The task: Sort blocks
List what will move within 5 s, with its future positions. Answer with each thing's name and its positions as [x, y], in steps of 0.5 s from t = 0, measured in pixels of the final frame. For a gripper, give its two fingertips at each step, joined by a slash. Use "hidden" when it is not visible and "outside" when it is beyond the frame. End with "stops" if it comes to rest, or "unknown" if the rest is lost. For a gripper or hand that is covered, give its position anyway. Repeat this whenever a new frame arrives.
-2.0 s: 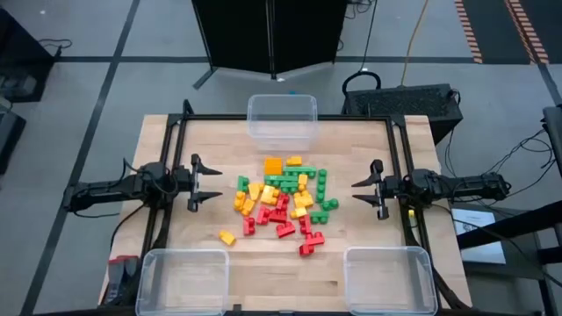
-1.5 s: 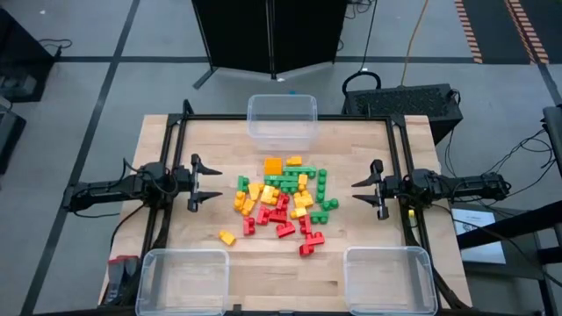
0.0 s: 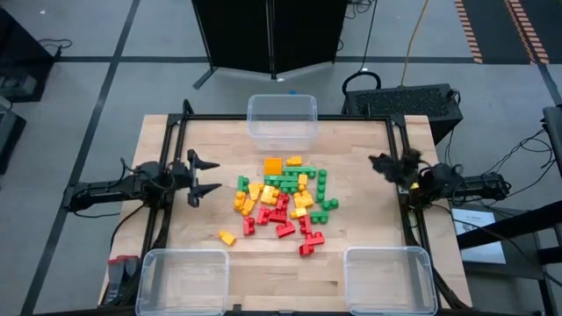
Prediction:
small green block: [329, 205] [329, 205] [329, 205] [329, 205] [329, 205] hidden hidden hidden hidden hidden [306, 182]
robot's left gripper: [220, 166]/[220, 183] [195, 142]/[188, 155] [188, 130]/[184, 138] [181, 129]/[174, 141] [188, 120]/[187, 135] [197, 130]/[199, 143] [197, 134]/[201, 147] [197, 135]/[201, 147] [197, 135]/[201, 147] [197, 135]/[201, 147] [199, 141]/[201, 154]
robot's right gripper: [375, 158]/[370, 155] [414, 126]/[412, 118] [375, 131]/[375, 122] [342, 142]/[345, 133] [349, 181]/[352, 172] [331, 206]/[332, 190] [333, 213]/[333, 198] [332, 213]/[332, 198] [334, 210]/[334, 204] [334, 205]/[335, 199] [310, 188]/[312, 182]

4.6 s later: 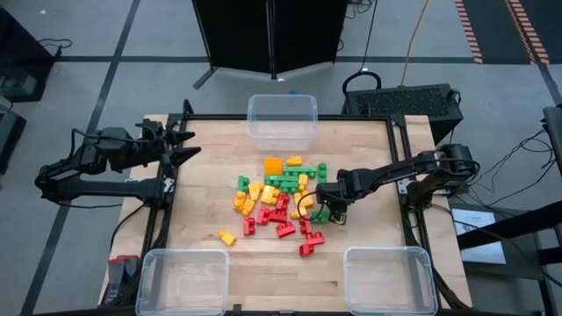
small green block: hidden [306, 182] [267, 215] [228, 248] [200, 274] [214, 275] [212, 284] stops
robot's left gripper: [197, 135]/[201, 147] [200, 146]/[202, 160] [200, 150]/[202, 164] [200, 149]/[201, 164] [200, 150]/[201, 164] [199, 153]/[201, 166] [199, 153]/[201, 167] [197, 155]/[200, 169] [196, 157]/[199, 172] [191, 159]/[196, 173] [191, 159]/[196, 173]
robot's right gripper: [336, 203]/[337, 197] [297, 184]/[300, 177] [239, 204]/[239, 196] [205, 253]/[203, 245] [197, 283]/[195, 275] [201, 283]/[199, 262] [211, 259]/[208, 235] [298, 180]/[308, 163] [318, 174]/[333, 166] [315, 186]/[330, 181] [311, 189]/[324, 186]

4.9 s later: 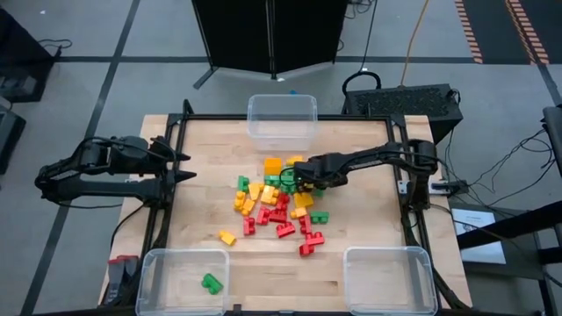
long green block: [319, 180] [319, 180] [324, 177] [307, 172] [273, 177] [235, 192] [214, 212] [202, 234] [200, 248] [198, 258] [202, 263]
robot's left gripper: [191, 159]/[196, 173] [190, 156]/[196, 169] [189, 154]/[196, 166] [189, 152]/[196, 164] [188, 151]/[196, 163] stops
robot's right gripper: [310, 188]/[324, 185] [319, 187]/[325, 186] [329, 181]/[335, 180] [304, 180]/[309, 178] [272, 189]/[275, 185] [232, 201]/[234, 195] [216, 231]/[216, 224] [205, 245]/[204, 237] [202, 258]/[200, 249] [197, 266]/[195, 257] [198, 272]/[196, 264]

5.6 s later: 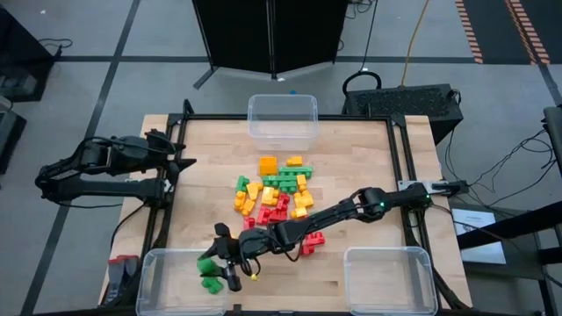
small green block: [212, 284] [205, 289] [199, 294] stops
long green block: [208, 268] [212, 275] [215, 282] stops
small green block: hidden hidden [319, 217] hidden hidden hidden [319, 217] hidden hidden hidden [261, 201]
robot's right gripper: [199, 275]/[197, 260] [199, 262]/[197, 246] [273, 221]/[274, 207] [313, 220]/[314, 207] [316, 227]/[317, 216] [317, 229]/[319, 212] [319, 220]/[322, 203] [317, 220]/[319, 206] [319, 219]/[321, 210] [312, 215]/[313, 207] [268, 208]/[270, 198]

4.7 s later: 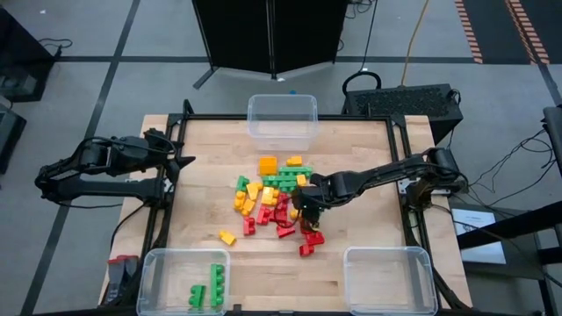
small green block: hidden [261, 201] [223, 217] [203, 244] [199, 260] [200, 264] [204, 266] [215, 271] stops
robot's right gripper: [302, 213]/[304, 204] [250, 206]/[252, 195] [213, 221]/[213, 208] [192, 252]/[191, 240] [191, 268]/[188, 256] [193, 271]/[190, 259] [195, 271]/[192, 260] [197, 274]/[193, 258] [198, 247]/[195, 230] [242, 189]/[241, 172] [281, 164]/[281, 150]

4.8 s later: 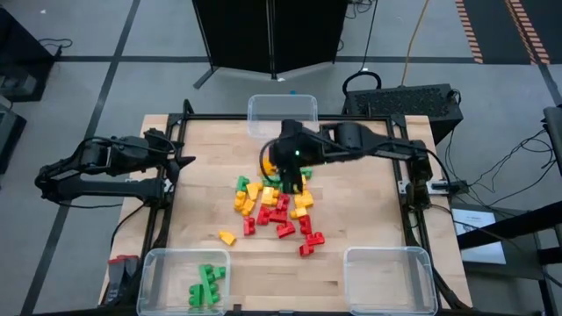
long green block: [295, 172] [295, 172] [295, 172] [295, 172] [295, 172] [295, 172] [295, 171] [294, 171] [293, 171] [293, 168] [293, 158]
robot's right gripper: [274, 167]/[274, 152] [284, 173]/[285, 161] [296, 179]/[299, 168] [305, 180]/[309, 167] [309, 182]/[313, 167] [305, 175]/[309, 159] [303, 174]/[306, 159] [301, 178]/[304, 164] [303, 176]/[305, 169] [301, 176]/[304, 169] [299, 166]/[302, 159]

